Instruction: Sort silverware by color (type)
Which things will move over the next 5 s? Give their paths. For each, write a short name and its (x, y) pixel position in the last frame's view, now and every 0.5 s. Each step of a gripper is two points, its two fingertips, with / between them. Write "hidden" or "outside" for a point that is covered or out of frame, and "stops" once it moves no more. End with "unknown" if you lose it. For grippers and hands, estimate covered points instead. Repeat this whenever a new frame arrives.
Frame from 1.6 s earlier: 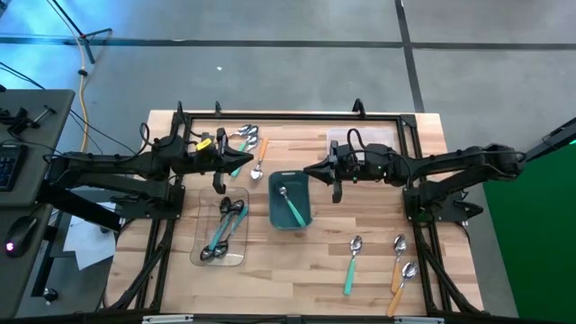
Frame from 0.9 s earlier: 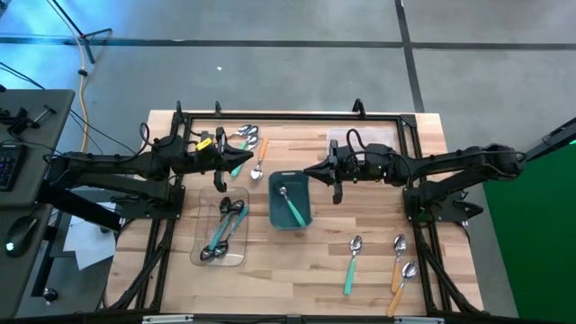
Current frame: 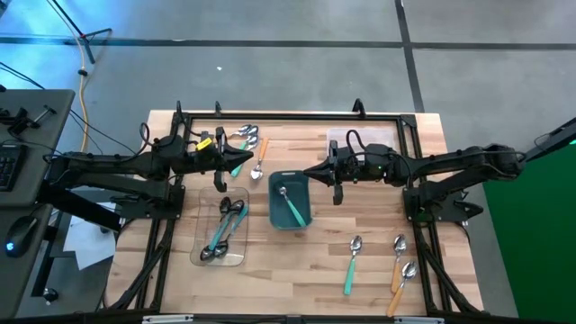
green-handled spoon: (244, 157) (244, 157) (244, 157) (244, 157) (244, 157) (244, 157) (244, 157) (244, 157) (245, 156) (249, 150) (257, 149)
robot's left gripper: (254, 154)/(254, 154) (254, 154)/(254, 154) (254, 151)/(254, 157) (256, 151)/(258, 160) (248, 135)/(254, 140) (244, 148)/(250, 152) (246, 148)/(252, 151) (244, 151)/(250, 155) (248, 158)/(248, 158) (252, 146)/(253, 146) (265, 146)/(265, 146)

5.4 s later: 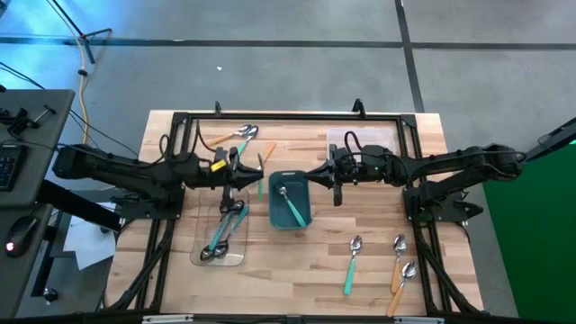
green-handled spoon: (260, 176) (265, 175) (271, 173) (275, 173) (279, 173) (284, 174) (292, 176) (301, 178) (304, 179) (299, 181) (290, 188)
robot's left gripper: (264, 173)/(264, 173) (263, 171)/(263, 172) (270, 168)/(270, 168) (282, 166)/(282, 166) (285, 169)/(285, 170) (285, 170)/(285, 171) (281, 176)/(281, 183) (247, 167)/(246, 173) (243, 169)/(243, 169) (244, 169)/(244, 169) (242, 162)/(242, 162)
robot's right gripper: (304, 176)/(304, 176) (304, 176)/(304, 176) (293, 180)/(293, 176) (281, 179)/(282, 169) (280, 183)/(281, 174) (280, 180)/(281, 178) (285, 180)/(285, 178) (305, 182)/(305, 180) (303, 183)/(303, 181) (301, 182)/(302, 180) (288, 194)/(288, 192)

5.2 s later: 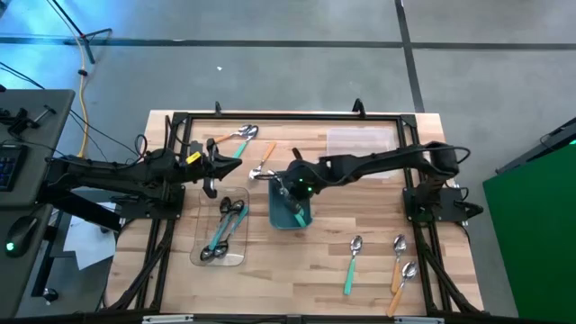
green-handled spoon: (286, 193) (287, 199) (288, 202) (288, 204) (290, 206) stops
robot's right gripper: (289, 197)/(290, 196) (291, 202)/(292, 201) (292, 204)/(293, 203) (291, 206)/(294, 204) (291, 206)/(294, 204) (291, 207)/(293, 205) (291, 208)/(294, 206) (288, 209)/(296, 203) (296, 195)/(302, 186) (320, 176)/(327, 165) (346, 177)/(352, 166)

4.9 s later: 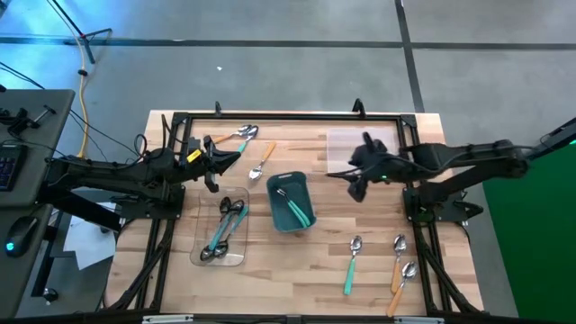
robot's left gripper: (241, 154)/(241, 154) (241, 156)/(241, 156) (241, 155)/(241, 155) (241, 157)/(241, 157) (241, 157)/(241, 157) (242, 155)/(243, 161) (240, 143)/(243, 150) (236, 126)/(244, 130) (243, 134)/(250, 137) (244, 139)/(250, 143) (246, 143)/(247, 143)
robot's right gripper: (343, 175)/(349, 163) (335, 174)/(338, 161) (330, 176)/(332, 165) (331, 170)/(331, 169) (331, 171)/(331, 171) (331, 173)/(331, 173) stops

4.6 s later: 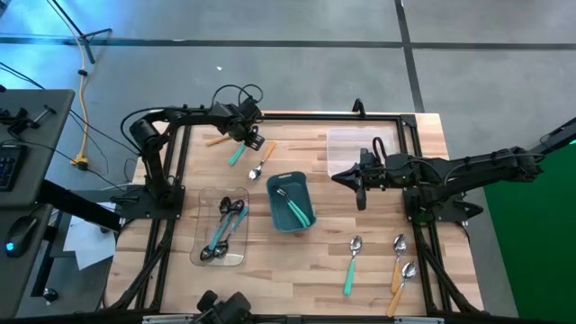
green-handled spoon: (243, 146) (242, 147) (249, 140) (251, 154) (243, 171) (239, 174) (249, 174) (264, 174) (280, 174) (284, 175) (285, 174)
robot's left gripper: (244, 139)/(250, 143) (246, 144)/(246, 144) (251, 136)/(251, 136) (260, 144)/(260, 144) (242, 169)/(242, 169) (242, 168)/(242, 168) (243, 167)/(243, 168) (258, 169)/(258, 169) (282, 167)/(282, 167) (286, 168)/(286, 168) (288, 166)/(288, 166)
robot's right gripper: (332, 177)/(332, 177) (332, 177)/(332, 177) (332, 177)/(332, 177) (332, 177)/(332, 177) (331, 175)/(331, 175) (331, 178)/(331, 178) (331, 178)/(331, 178) (331, 177)/(331, 177) (316, 179)/(316, 179) (286, 185)/(287, 178) (279, 185)/(280, 175)

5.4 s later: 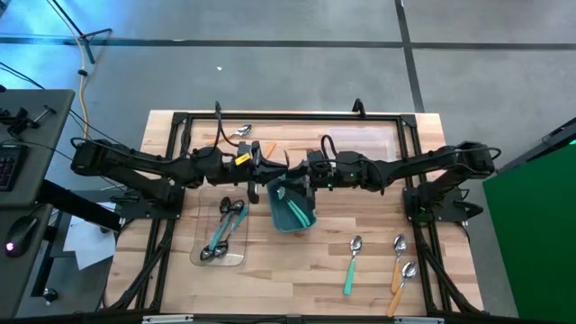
green-handled spoon: (285, 175) (285, 176) (288, 177) (300, 173) (312, 170) (317, 169) (303, 177) (289, 196) (289, 205) stops
robot's left gripper: (288, 168)/(288, 168) (288, 167)/(288, 168) (288, 169)/(288, 176) (262, 163)/(262, 174) (238, 160)/(238, 164) (237, 161)/(237, 161) stops
robot's right gripper: (279, 182)/(280, 176) (279, 181)/(279, 179) (279, 182)/(279, 180) (296, 175)/(296, 173) (316, 173)/(316, 171) (315, 174)/(315, 172) (300, 181)/(301, 179) (289, 205)/(290, 203) (291, 209)/(292, 208) (290, 209)/(293, 206) (290, 204)/(292, 200)

